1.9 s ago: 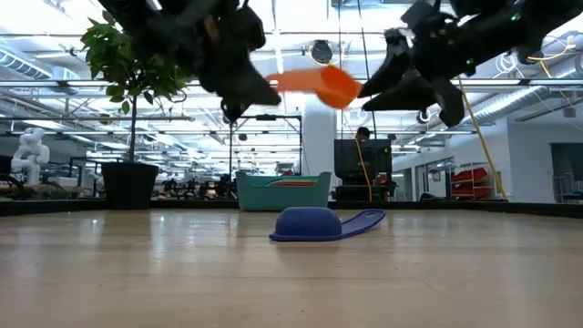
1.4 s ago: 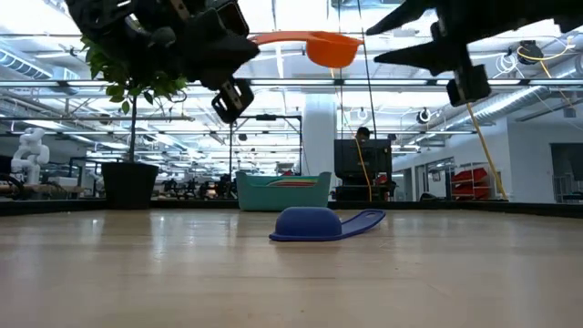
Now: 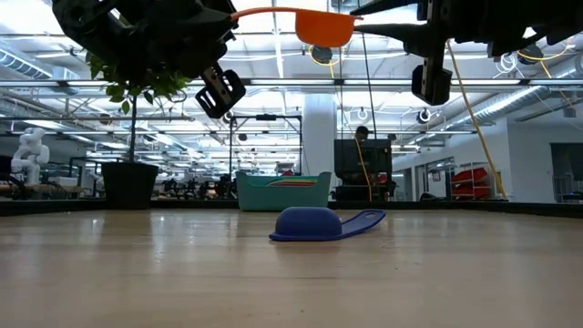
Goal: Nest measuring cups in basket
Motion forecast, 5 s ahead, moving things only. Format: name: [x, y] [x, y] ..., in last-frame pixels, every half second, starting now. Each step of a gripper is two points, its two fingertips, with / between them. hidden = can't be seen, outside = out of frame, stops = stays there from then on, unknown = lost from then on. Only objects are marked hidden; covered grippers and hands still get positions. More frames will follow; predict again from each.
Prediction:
orange measuring cup: [310, 25] [308, 51] [308, 75] [311, 114] [301, 147] [294, 165] [297, 171] [298, 172] [300, 172] [300, 179] [301, 183]
robot's left gripper: [227, 22]/[226, 22] [269, 84]/[257, 48] [223, 113]/[224, 95] [210, 130]/[214, 120] [212, 140]/[214, 128] [213, 134]/[214, 121] [212, 134]/[213, 120] [211, 133]/[211, 118] [208, 126]/[207, 107] [208, 95]/[203, 70] [254, 77]/[249, 52]
robot's right gripper: [353, 27]/[352, 19] [349, 34]/[349, 34] [341, 65]/[341, 65] [337, 104]/[337, 104] [318, 138]/[318, 138] [312, 154]/[312, 154] [314, 162]/[314, 161] [315, 165]/[314, 159] [316, 164]/[315, 155] [314, 142]/[314, 133] [357, 121]/[356, 118]

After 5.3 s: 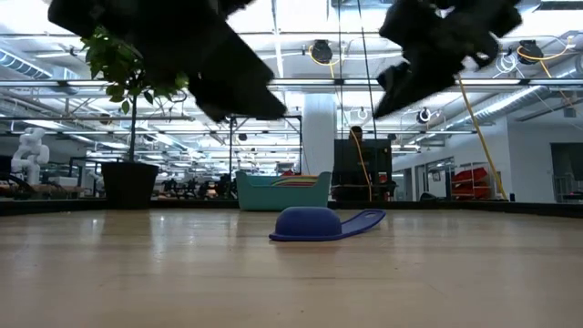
dark blue measuring cup: [322, 225] [322, 225] [320, 223] [316, 220] [315, 218] [311, 209] [307, 200] [306, 87] [330, 3] hidden hidden
robot's left gripper: [279, 107]/[263, 75] [303, 181]/[302, 176] [292, 203]/[292, 202] [286, 210]/[282, 212] [282, 215]/[276, 219] [285, 213]/[278, 218] [255, 126]/[251, 129] [225, 98]/[226, 102] [297, 49]/[299, 46] outside outside
robot's right gripper: [385, 109]/[376, 113] [419, 163]/[401, 157] [410, 205]/[390, 192] [394, 215]/[370, 194] [374, 224]/[358, 206] [373, 220]/[370, 217] [359, 193]/[359, 193] [344, 101]/[344, 101] [359, 1]/[359, 1] outside outside

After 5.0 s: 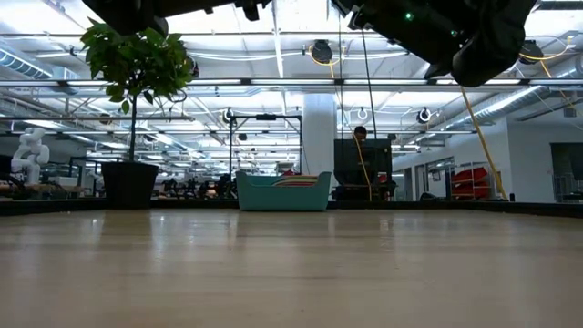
dark blue measuring cup: hidden [293, 0] [279, 46] [264, 91] [258, 110] [258, 111] [262, 119] [266, 128] [271, 136] [282, 96] [287, 45]
robot's left gripper: outside outside [256, 95]/[256, 95] [257, 126]/[256, 126] [248, 135]/[248, 135] [247, 135]/[247, 135] [241, 141]/[241, 141] [246, 139]/[245, 139] [221, 145]/[222, 146] [218, 136]/[223, 137] [240, 112]/[245, 109]
robot's right gripper: outside [307, 10]/[307, 11] [318, 61]/[320, 66] [290, 63]/[292, 72] [281, 63]/[281, 70] [274, 73]/[274, 80] [271, 85]/[271, 88] [272, 88]/[272, 88] [283, 102]/[283, 102] [301, 77]/[301, 78] [321, 25]/[321, 25]

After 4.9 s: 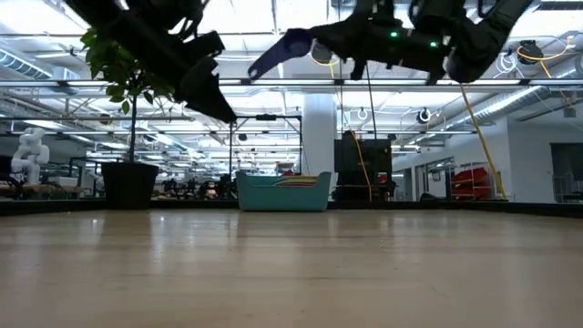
dark blue measuring cup: [284, 50] [300, 25] [295, 18] [291, 12] [287, 6] [286, 6] [275, 27] [265, 53] [263, 54] [261, 42] [261, 38]
robot's left gripper: [231, 121]/[237, 120] [250, 62]/[250, 47] [250, 33]/[246, 17] [249, 24]/[245, 8] [258, 26]/[254, 11] [255, 17]/[254, 13] [245, 22]/[245, 22] [229, 61]/[229, 61] [219, 52]/[219, 51] [216, 35]/[216, 34] [217, 35]/[217, 35]
robot's right gripper: [309, 34]/[309, 34] [331, 13]/[331, 13] outside outside outside outside [320, 11]/[318, 16] [305, 60]/[303, 72] [306, 64]/[302, 75] [304, 42]/[298, 55] [300, 38]/[296, 47]

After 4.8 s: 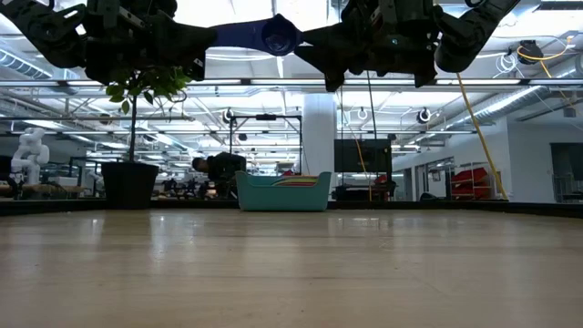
dark blue measuring cup: [261, 36] [262, 42] [266, 56] [275, 81] [284, 107] [292, 129] [297, 147] [300, 158] stops
robot's left gripper: [217, 35]/[216, 34] [217, 35]/[217, 35] [231, 69]/[227, 55] [207, 72]/[209, 59] [207, 66]/[209, 52] [209, 57]/[209, 41] [209, 57]/[209, 41] [209, 54]/[209, 39] [210, 51]/[209, 35] [210, 42]/[208, 25] [210, 39]/[208, 22]
robot's right gripper: [301, 38]/[295, 50] [298, 40]/[298, 40] [300, 57]/[300, 57] [307, 89]/[307, 89] [310, 101]/[310, 101] [310, 130]/[310, 130] [315, 152]/[315, 152] stops

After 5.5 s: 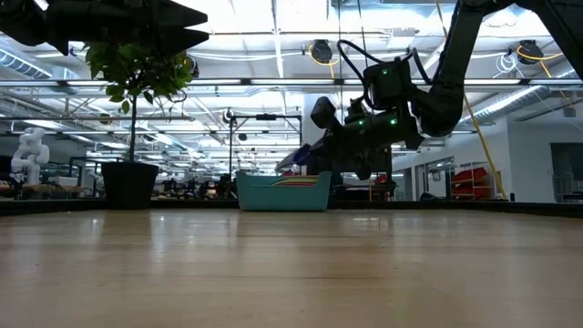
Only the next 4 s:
dark blue measuring cup: [298, 158] [299, 166] [299, 174] [300, 180] stops
robot's left gripper: [210, 36]/[208, 19] [210, 36]/[208, 19] [210, 36]/[208, 19] [210, 25]/[205, 11] [205, 38]/[205, 37] [196, 71]/[196, 71] [189, 92]/[189, 92] stops
robot's right gripper: [313, 152]/[313, 152] [314, 160]/[314, 160] [313, 159]/[320, 166] [303, 118]/[307, 124] [351, 97]/[351, 97] [405, 102]/[405, 102] [429, 93]/[429, 93] [458, 73]/[458, 73] [483, 58]/[483, 58]

